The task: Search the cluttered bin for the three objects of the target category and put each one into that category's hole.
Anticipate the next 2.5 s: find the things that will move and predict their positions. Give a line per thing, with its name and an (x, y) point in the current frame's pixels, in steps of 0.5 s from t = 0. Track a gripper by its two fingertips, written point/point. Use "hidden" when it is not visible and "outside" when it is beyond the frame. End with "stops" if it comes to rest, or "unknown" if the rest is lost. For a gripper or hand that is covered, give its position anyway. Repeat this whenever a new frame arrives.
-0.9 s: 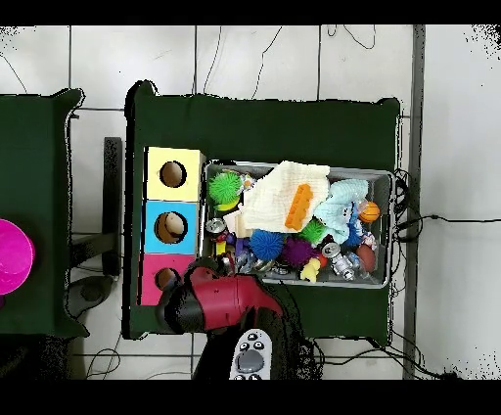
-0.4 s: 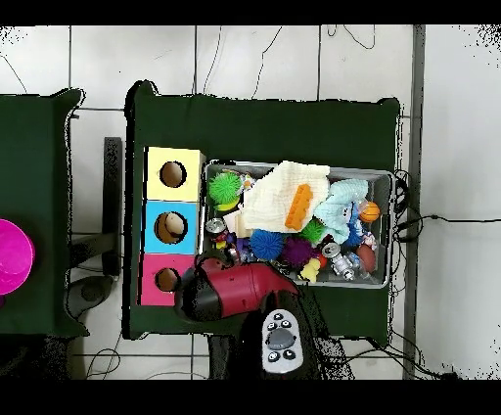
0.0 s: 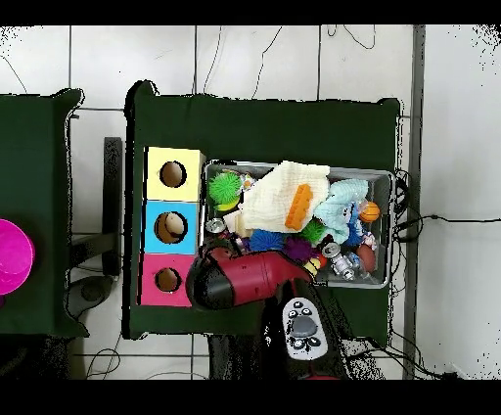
gripper: (221, 239)/(236, 234) (229, 229)/(244, 223) (247, 216)/(262, 211) (263, 216)/(275, 208) (260, 209)/(270, 199) (265, 205)/(271, 199)

